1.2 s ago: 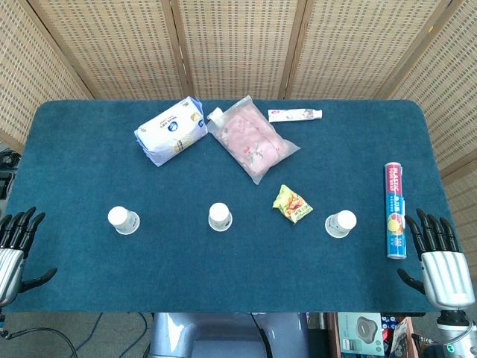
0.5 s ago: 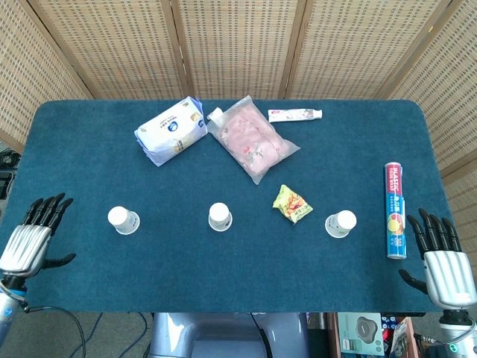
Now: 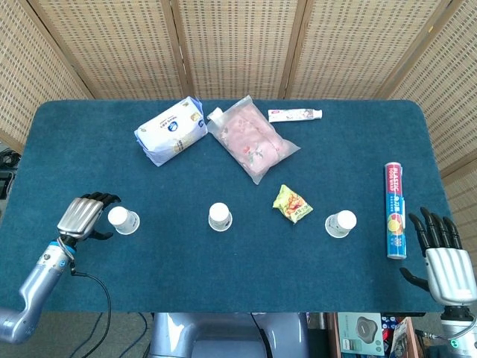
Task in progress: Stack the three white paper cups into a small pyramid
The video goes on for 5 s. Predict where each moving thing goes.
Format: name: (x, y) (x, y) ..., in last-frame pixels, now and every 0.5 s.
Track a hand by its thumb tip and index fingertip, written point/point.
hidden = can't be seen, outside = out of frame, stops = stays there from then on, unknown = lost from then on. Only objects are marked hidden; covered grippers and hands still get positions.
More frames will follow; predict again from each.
white paper cup: (124, 220) (122, 220) (142, 210) (176, 210) (186, 216) stops
left robot hand: (113, 234)/(121, 201) (116, 231)/(120, 203) (134, 222)/(139, 195) (168, 220)/(174, 192) (178, 225)/(187, 195) (177, 226)/(193, 179) (140, 215)/(143, 162) (67, 235)/(50, 179) (60, 242)/(44, 186) (60, 242)/(45, 186) (63, 243)/(49, 187)
right robot hand: (400, 268)/(409, 214) (402, 267)/(411, 213) (403, 267)/(414, 213) (407, 265)/(418, 210) (408, 265)/(420, 210) (407, 266)/(420, 210) (402, 266)/(411, 211) (358, 257)/(351, 204) (329, 241)/(313, 195) (335, 236)/(321, 200) (333, 230)/(328, 210)

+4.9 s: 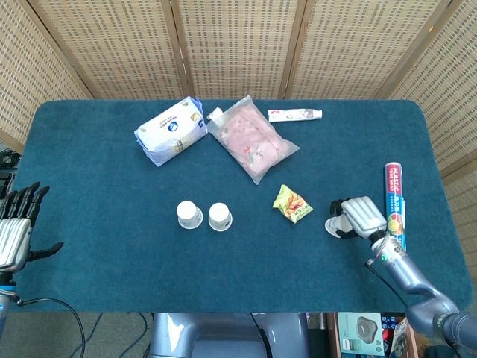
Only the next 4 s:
white paper cup: (341, 225) (323, 216) (255, 203) (213, 204) hidden hidden hidden hidden (198, 208)
right robot hand: (337, 232)/(332, 211) (320, 225)/(315, 204) (254, 214)/(242, 193) (207, 219)/(189, 198) (199, 222)/(177, 199) (198, 221)/(177, 198) (196, 223)/(172, 198) (195, 224)/(168, 196) (221, 211)/(196, 178)

